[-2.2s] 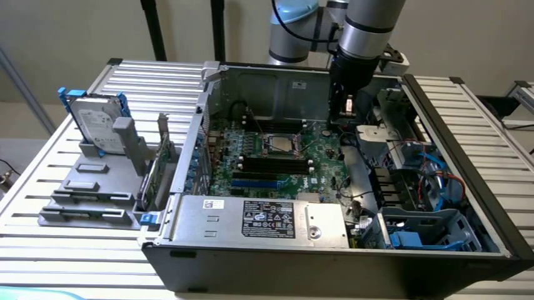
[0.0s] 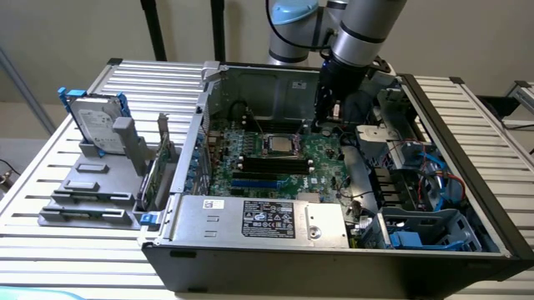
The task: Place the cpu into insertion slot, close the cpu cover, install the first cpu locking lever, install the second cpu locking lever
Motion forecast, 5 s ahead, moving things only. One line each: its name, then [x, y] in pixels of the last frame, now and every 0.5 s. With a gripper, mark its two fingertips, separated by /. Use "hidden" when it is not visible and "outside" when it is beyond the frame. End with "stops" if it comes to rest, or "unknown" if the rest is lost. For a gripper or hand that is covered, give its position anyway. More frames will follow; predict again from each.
metal cpu locking lever: [303, 142] [300, 140] [298, 139] [295, 138] [292, 138] [289, 138] [287, 140] [285, 143] [284, 145] [283, 147] [282, 150]
gripper: [316, 133]/[315, 132] [311, 132]/[311, 132] [305, 131]/[305, 131] [299, 130]/[299, 129] [292, 128]/[292, 128] [284, 128]/[284, 128] [278, 131]/[278, 131] [273, 135]/[273, 135] [269, 138]/[269, 138] [267, 141]/[267, 141] [266, 143]/[266, 143]

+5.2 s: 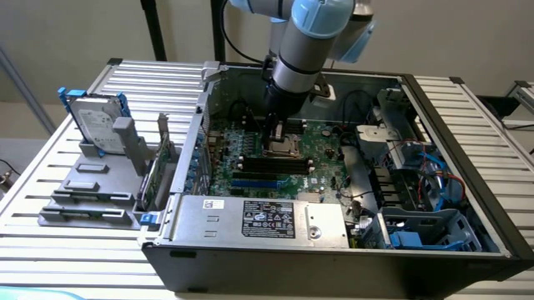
gripper: [266, 144]/[266, 144] [265, 146]/[265, 146] [265, 143]/[265, 142] [259, 140]/[259, 140] [251, 139]/[251, 139] [251, 140]/[251, 139] [251, 140]/[251, 139] [251, 140]/[251, 139] [250, 139]/[250, 139] [249, 136]/[249, 136] [249, 132]/[249, 132]

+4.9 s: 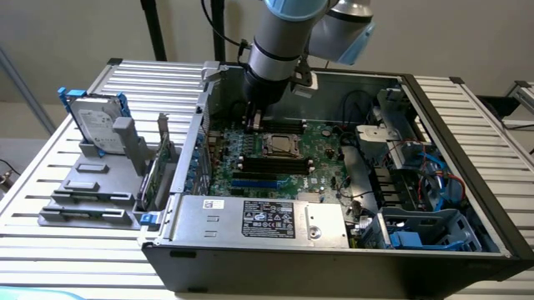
gripper: [249, 133]/[249, 133] [249, 131]/[249, 130] [250, 129]/[250, 129] [251, 129]/[252, 128] [253, 128]/[253, 128] [253, 128]/[253, 128] [250, 128]/[250, 128] [245, 128]/[245, 128] [243, 127]/[243, 127] [243, 125]/[243, 125] [244, 123]/[244, 123]

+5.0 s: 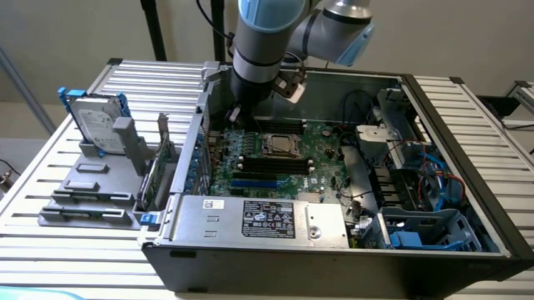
metal cpu locking lever: [255, 122] [256, 121] [256, 121] [257, 121] [257, 121] [259, 120] [261, 120] [267, 123] [273, 125] stops
gripper: [244, 123]/[244, 123] [245, 120]/[245, 120] [246, 117]/[246, 117] [246, 115]/[247, 115] [248, 115]/[248, 115] [251, 115]/[251, 114] [253, 114]/[253, 113] [258, 113]/[258, 113] [263, 113]/[263, 113] [267, 114]/[268, 113] [268, 115]/[268, 115]

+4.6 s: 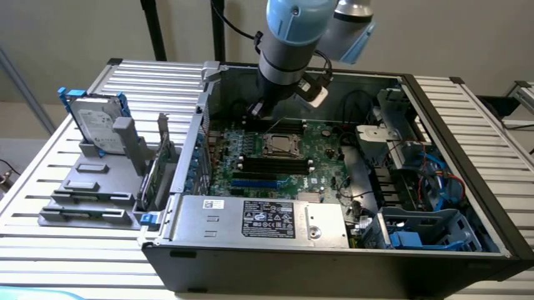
gripper: [267, 114]/[268, 113] [268, 115]/[268, 115] [267, 119]/[267, 119] [267, 122]/[267, 122] [267, 126]/[267, 126] [266, 127]/[266, 127] [266, 127]/[266, 127] [266, 128]/[266, 128] [267, 129]/[267, 129] [270, 130]/[270, 130] [272, 130]/[272, 130]

